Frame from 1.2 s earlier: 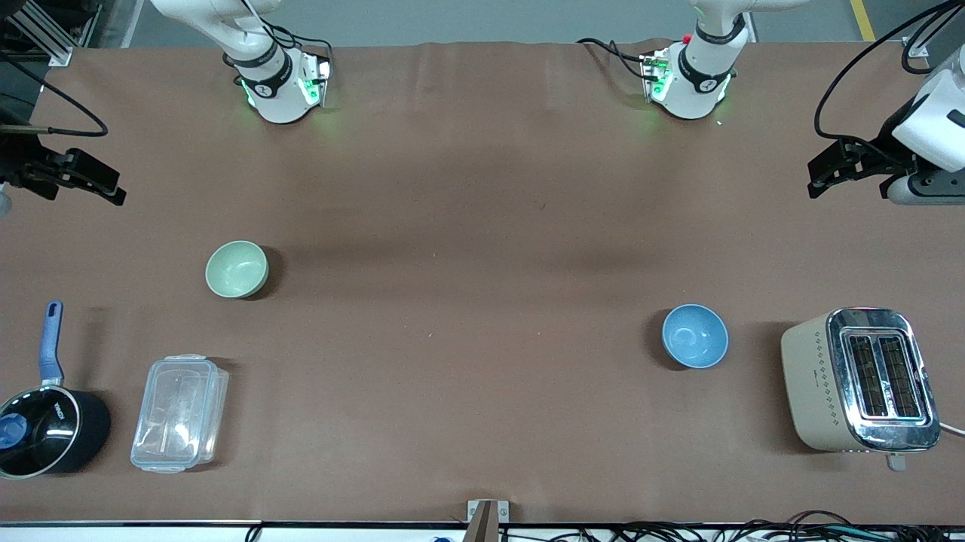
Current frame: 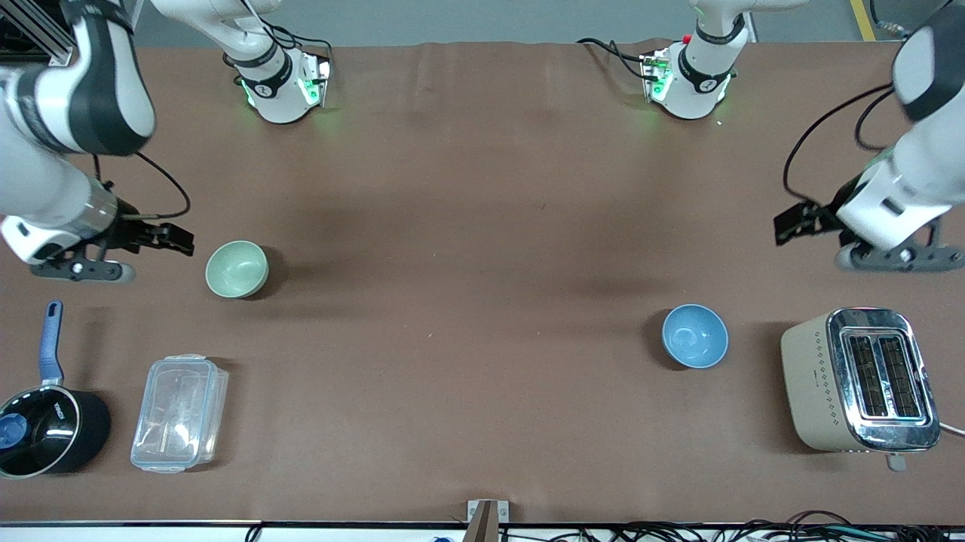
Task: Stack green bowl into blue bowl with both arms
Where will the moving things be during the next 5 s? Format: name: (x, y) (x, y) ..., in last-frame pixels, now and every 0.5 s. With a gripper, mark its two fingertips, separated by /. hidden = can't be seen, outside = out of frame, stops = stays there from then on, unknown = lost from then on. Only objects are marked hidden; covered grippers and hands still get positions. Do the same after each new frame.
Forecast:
green bowl: (237, 269) (238, 269) (239, 268) (240, 267) (262, 255) (285, 242) (335, 258) (402, 276) (448, 285) (465, 290) (461, 295)
blue bowl: (695, 336) (692, 336) (689, 336) (686, 336) (589, 323) (489, 310) (461, 303) stops
robot's left gripper: (779, 242)/(837, 243) (727, 310)/(773, 311) (703, 335)/(737, 334) (705, 336)/(715, 335) (620, 340)/(622, 339) (504, 307)/(506, 306) (472, 293)/(482, 289) (539, 337)/(578, 317) (742, 309)/(796, 294) (799, 236)/(860, 225) (795, 221)/(857, 213)
robot's right gripper: (141, 249)/(190, 252) (175, 266)/(216, 266) (202, 274)/(228, 274) (212, 272)/(217, 272) (183, 246)/(186, 246) (230, 234)/(233, 235) (311, 259)/(313, 259) (368, 269)/(371, 270) (427, 282)/(430, 282) (437, 282)/(439, 283) (435, 286)/(438, 287)

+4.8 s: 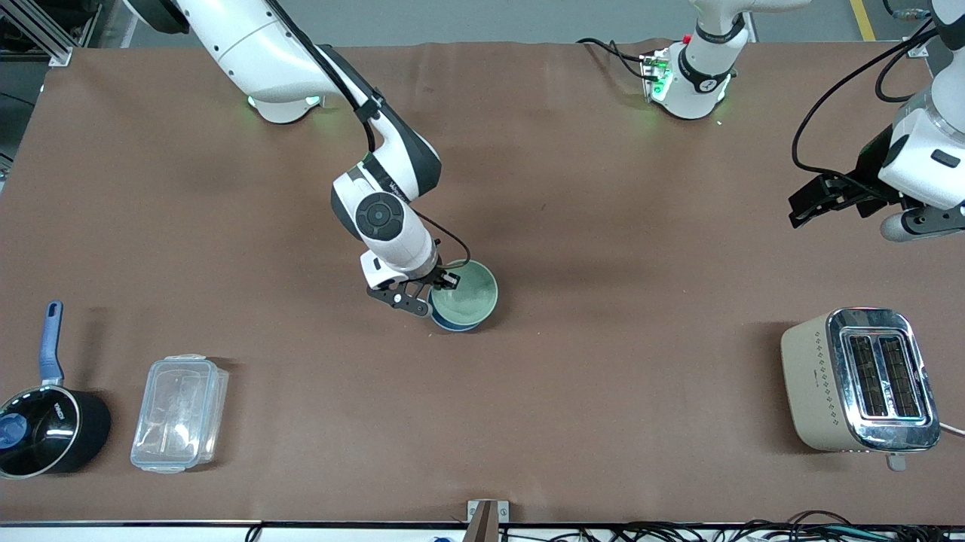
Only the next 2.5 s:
robot's right gripper: (435, 285)/(438, 285) (425, 286)/(441, 292) (324, 270)/(368, 289) (133, 234)/(190, 249) (56, 188)/(120, 195) (57, 190)/(120, 197)

